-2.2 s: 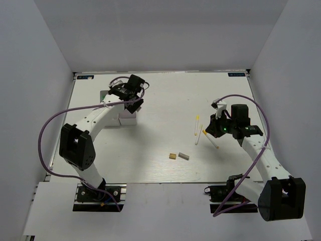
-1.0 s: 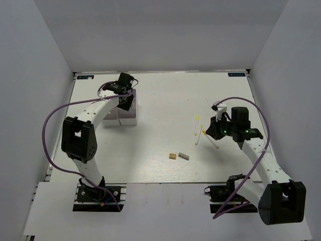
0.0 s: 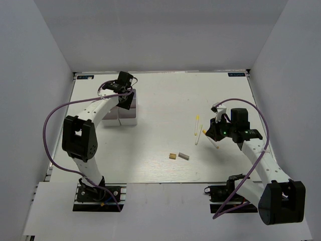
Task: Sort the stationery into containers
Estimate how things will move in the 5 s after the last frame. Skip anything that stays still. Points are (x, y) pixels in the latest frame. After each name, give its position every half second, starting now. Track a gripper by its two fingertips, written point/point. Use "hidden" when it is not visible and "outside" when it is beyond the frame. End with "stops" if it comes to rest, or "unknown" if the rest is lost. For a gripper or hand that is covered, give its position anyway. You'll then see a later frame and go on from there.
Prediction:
white marker with orange cap: (211, 140) (211, 140) (211, 140) (211, 140) (211, 140) (211, 140) (189, 109) (130, 97) (110, 107) (107, 115) (109, 118)
robot's left gripper: (128, 106)/(131, 99) (130, 107)/(131, 103) (123, 127)/(135, 117) (124, 137)/(136, 129) (122, 143)/(134, 135) (122, 151)/(133, 143) (119, 156)/(128, 147) (117, 158)/(126, 148) (116, 161)/(125, 151) (117, 162)/(126, 152) (122, 154)/(127, 150)
robot's right gripper: (206, 133)/(206, 133) (204, 135)/(209, 132) (205, 127)/(209, 126) (207, 132)/(211, 130) (205, 138)/(210, 136) (208, 136)/(208, 136) (185, 100)/(185, 100) (122, 96)/(122, 96) (97, 107)/(97, 106) (99, 108)/(99, 105) (108, 114)/(108, 113)

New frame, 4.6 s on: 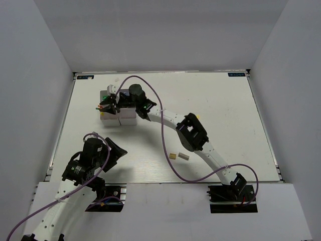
white marker with yellow cap: (197, 125) hidden (197, 125) (197, 125) (197, 125) (197, 125) (196, 125) (190, 127) (177, 133) (167, 128) (152, 111)
robot's left gripper: (117, 162)/(126, 152) (128, 147)/(130, 146) (160, 123)/(167, 122) (188, 120)/(197, 120) (189, 122)/(197, 122) (194, 122)/(200, 122) (192, 122)/(197, 123) (185, 125)/(190, 126) (176, 132)/(178, 132) (171, 131)/(173, 132) (139, 109)/(141, 109)
robot's right gripper: (99, 110)/(100, 104) (113, 101)/(113, 100) (180, 78)/(185, 74) (228, 114)/(228, 114) (227, 125)/(227, 125) (224, 130)/(224, 130) (224, 129)/(224, 129) (224, 129)/(224, 129) (221, 129)/(224, 129) (219, 130)/(223, 130) (215, 130)/(218, 129)

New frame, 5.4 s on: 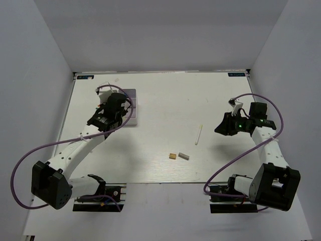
white marker with yellow cap: hidden hidden (104, 104) (105, 105) (106, 105) (106, 107) (106, 108) hidden hidden hidden (109, 118)
robot's left gripper: (117, 108)/(119, 107) (103, 108)/(105, 107) (101, 108)/(102, 107) (104, 108)/(105, 107) (105, 107)/(106, 106) (106, 109)/(107, 107) (106, 110)/(107, 109) (105, 112)/(108, 109) (105, 113)/(115, 105) (118, 108)/(134, 103) (120, 133)/(134, 131)
robot's right gripper: (215, 130)/(217, 129) (214, 131)/(216, 131) (214, 132)/(216, 131) (214, 132)/(216, 132) (214, 133)/(216, 132) (214, 133)/(216, 132) (214, 134)/(216, 133) (214, 134)/(216, 134) (213, 135)/(217, 134) (202, 130)/(209, 128) (195, 125)/(202, 124)

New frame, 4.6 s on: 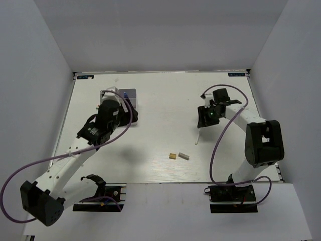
white marker with pale yellow cap: (199, 135) (199, 135) (198, 135) (195, 135) (160, 100) hidden hidden hidden hidden hidden (110, 117)
robot's left gripper: (121, 116)/(136, 112) (121, 137)/(135, 134) (126, 147)/(137, 143) (124, 122)/(137, 120) (123, 94)/(136, 94) (126, 83)/(139, 85) (124, 86)/(136, 88) (127, 90)/(139, 91) (129, 96)/(140, 97) (147, 107)/(147, 107) (161, 138)/(168, 137)
robot's right gripper: (198, 127)/(205, 126) (197, 125)/(203, 124) (199, 130)/(204, 130) (194, 130)/(194, 130) (158, 90)/(158, 90) (113, 104)/(113, 104) (104, 102)/(104, 101) (103, 105)/(104, 103) (108, 111)/(109, 106) (136, 94)/(136, 94) (189, 108)/(189, 108)

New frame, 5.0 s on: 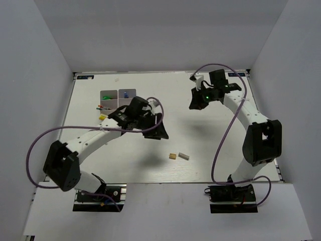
small yellow eraser: (173, 156) (173, 156) (173, 156) (167, 151) (161, 144) hidden hidden hidden (132, 117) stops
long grey eraser: (184, 156) (184, 156) (184, 156) (184, 156) (184, 156) (184, 156) (184, 156) (184, 156) (184, 156) (180, 151) (171, 139)
robot's left gripper: (161, 138)/(168, 137) (166, 151)/(177, 156) (168, 151)/(178, 158) (170, 154)/(175, 157) (151, 132)/(157, 132) (130, 118)/(135, 116) (123, 113)/(129, 112) (121, 112)/(133, 110) (122, 116)/(131, 114) (118, 123)/(128, 120) (115, 127)/(125, 124)
robot's right gripper: (189, 108)/(189, 108) (202, 119)/(203, 118) (206, 119)/(208, 118) (207, 121)/(210, 121) (206, 127)/(209, 126) (206, 129)/(208, 128) (205, 130)/(209, 129) (199, 137)/(204, 131) (186, 154)/(190, 145) (181, 158)/(183, 151) (177, 147)/(177, 145)

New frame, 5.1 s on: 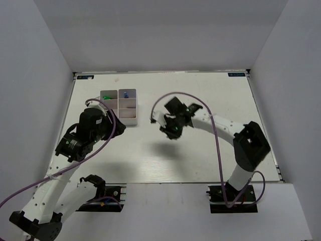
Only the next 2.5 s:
long grey eraser: (170, 137) (137, 114) (128, 113) (127, 113) hidden (129, 117)
robot's left gripper: (114, 129)/(125, 126) (112, 132)/(121, 128) (112, 133)/(121, 129) (112, 134)/(121, 129) (113, 132)/(122, 127) (125, 134)/(137, 130)
robot's right gripper: (170, 138)/(170, 137) (133, 113)/(133, 112) (123, 112)/(123, 110) (125, 117)/(126, 108) (128, 113)/(130, 103) (170, 105)/(182, 95)

